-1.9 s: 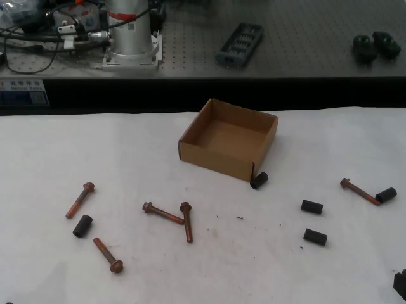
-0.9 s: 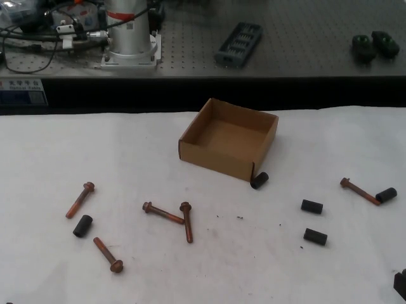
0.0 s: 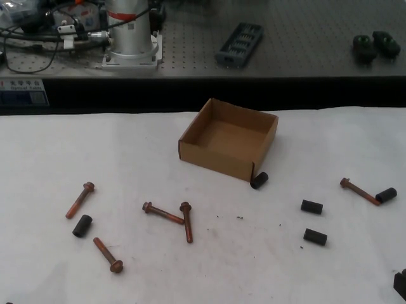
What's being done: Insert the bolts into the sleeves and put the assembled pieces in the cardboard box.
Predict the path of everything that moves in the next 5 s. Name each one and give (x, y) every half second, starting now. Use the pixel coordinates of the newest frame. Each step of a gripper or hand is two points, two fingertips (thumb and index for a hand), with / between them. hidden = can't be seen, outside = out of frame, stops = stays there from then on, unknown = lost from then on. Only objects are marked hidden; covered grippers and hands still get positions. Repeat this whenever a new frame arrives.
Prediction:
cardboard box: (228, 139) (228, 139) (228, 139) (228, 138) (225, 134) (224, 132) (222, 130) stops
left gripper: outside outside outside outside outside outside outside outside outside (69, 150)/(67, 139) (100, 171)/(102, 157)
right gripper: (396, 276)/(404, 270) (393, 278)/(401, 272) (391, 279)/(400, 273) (391, 279)/(400, 273) (392, 275)/(401, 270) (396, 258)/(402, 253) (401, 241)/(404, 237) (401, 213)/(402, 207) (377, 165)/(379, 150) (337, 205)/(331, 195) (334, 231)/(325, 222)
human hand: outside outside outside (108, 146)/(124, 137) (178, 143)/(188, 134) outside outside outside outside outside outside

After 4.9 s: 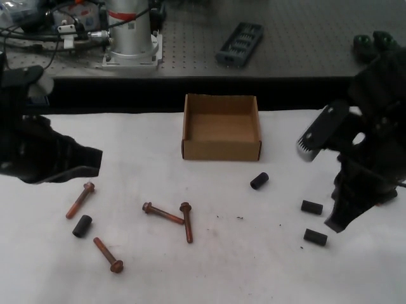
black sleeve: (312, 207) (312, 207) (312, 207) (311, 207) hidden (327, 175) (337, 201) (336, 219) (325, 222) (313, 224) (289, 241)
copper bolt: (109, 256) (109, 256) (109, 256) (109, 256) (109, 256) (109, 256) (109, 256) (128, 241) (159, 217) (190, 192) (223, 196)
left gripper: (98, 170)/(101, 156) (109, 178)/(109, 161) (119, 187)/(116, 166) (124, 191)/(119, 169) (136, 192)/(131, 173) (128, 232)/(126, 211) (113, 264)/(119, 241) (130, 251)/(139, 230) (164, 222)/(169, 206) (197, 193)/(199, 182) (228, 196)/(230, 186)
right gripper: (336, 231)/(327, 223) (325, 233)/(317, 216) (313, 236)/(308, 210) (309, 223)/(308, 203) (306, 196)/(308, 184) (314, 182)/(317, 171) (329, 208)/(333, 197) (328, 227)/(332, 216) (316, 230)/(320, 218) (305, 233)/(309, 221) (282, 250)/(287, 236)

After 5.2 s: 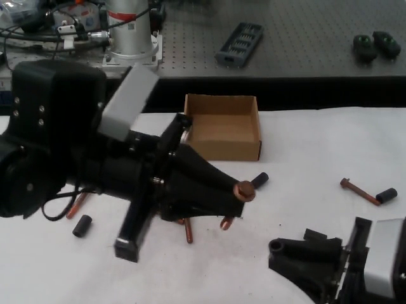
black sleeve: (277, 251) (270, 248) (267, 225) (265, 201) (266, 195) (268, 194) (266, 198) (266, 196) (267, 199) (275, 191) (285, 179)
copper bolt: (237, 205) (245, 119) (262, 138) (280, 156) (280, 162) (276, 165) (272, 164) (271, 166) (269, 183) (276, 183) (285, 179)
left gripper: (240, 206)/(244, 195) (252, 111)/(251, 103) (270, 132)/(268, 123) (289, 153)/(285, 143) (289, 159)/(286, 149) (285, 160)/(282, 151) (281, 159)/(279, 150) (279, 160)/(277, 151) (278, 179)/(276, 170) (259, 171)/(257, 163) (236, 156)/(234, 149)
right gripper: (270, 261)/(275, 246) (263, 259)/(266, 243) (260, 235)/(264, 220) (257, 211)/(262, 198) (259, 205)/(264, 192) (261, 203)/(266, 190) (259, 207)/(264, 194) (259, 206)/(264, 192) (260, 209)/(265, 195) (268, 198)/(272, 186) (277, 184)/(281, 175)

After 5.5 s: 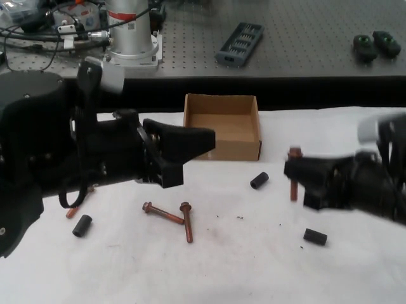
black sleeve: (294, 167) (282, 91) (244, 93) (237, 94) (243, 114) (237, 120) (237, 127) hidden hidden hidden hidden
copper bolt: (294, 174) (284, 99) (246, 99) (239, 100) (245, 118) (239, 124) (239, 129) hidden hidden hidden hidden
left gripper: (213, 141)/(211, 134) (200, 165)/(199, 158) (127, 219)/(126, 210) (128, 221)/(126, 208) (129, 222)/(125, 206) (129, 222)/(125, 206) (124, 225)/(121, 210) (103, 237)/(99, 225) (86, 248)/(82, 238) (74, 253)/(71, 243) (72, 256)/(69, 247)
right gripper: (286, 170)/(291, 163) (275, 95)/(279, 87) (239, 98)/(241, 89) (234, 99)/(238, 90) (240, 117)/(246, 111) (230, 117)/(239, 110) (216, 108)/(229, 97) (202, 147)/(217, 135) (186, 178)/(202, 165) (186, 205)/(204, 196) (179, 213)/(197, 207)

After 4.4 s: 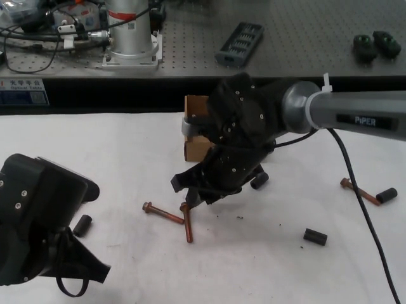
copper bolt: (187, 222) (187, 223) (199, 221) (220, 218) (253, 212) (285, 242) (352, 193) (352, 203) (352, 206) stops
copper bolt: (162, 213) (162, 213) (168, 216) (172, 218) (172, 218) (172, 218) hidden (172, 218) stops
left gripper: (75, 252)/(72, 243) (72, 257)/(69, 247) (73, 256)/(70, 246) (79, 250)/(76, 240) (92, 237)/(88, 225) (147, 233)/(136, 210) (181, 222)/(176, 206) (114, 229)/(104, 220) (86, 231)/(71, 226) (94, 237)/(79, 228) (108, 249)/(77, 231)
right gripper: (189, 203)/(206, 193) (176, 213)/(195, 206) (190, 214)/(204, 208) (212, 210)/(221, 205) (244, 201)/(251, 193) (278, 229)/(284, 221) (347, 181)/(353, 171) (347, 190)/(353, 180) (346, 193)/(353, 183) stops

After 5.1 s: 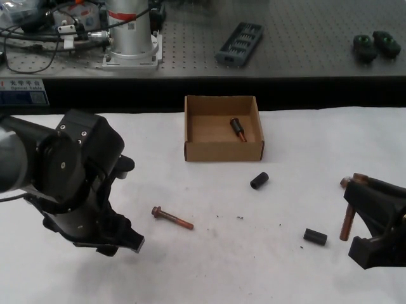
copper bolt: (352, 206) (352, 206) (352, 206) (352, 206) (332, 212) (280, 229) (247, 200) (228, 158) (226, 158) (223, 167) (219, 175)
black sleeve: hidden (82, 226) hidden hidden hidden (131, 160) (123, 170) (146, 194) (173, 210) (193, 217) (196, 220)
left gripper: (110, 252)/(76, 231) (95, 231)/(68, 214) (103, 242)/(75, 225) (101, 236)/(89, 227) (134, 168)/(131, 155) (140, 170)/(136, 161) (134, 181)/(128, 169) (155, 204)/(149, 194) (181, 220)/(175, 209) (200, 229)/(196, 216) (202, 231)/(199, 218)
right gripper: (346, 193)/(353, 183) (346, 193)/(353, 183) (346, 193)/(353, 183) (346, 193)/(353, 183) (326, 198)/(339, 189) (273, 217)/(284, 208) (241, 192)/(255, 182) (223, 149)/(238, 138) (221, 149)/(235, 137) (218, 158)/(230, 144) (214, 166)/(225, 151)

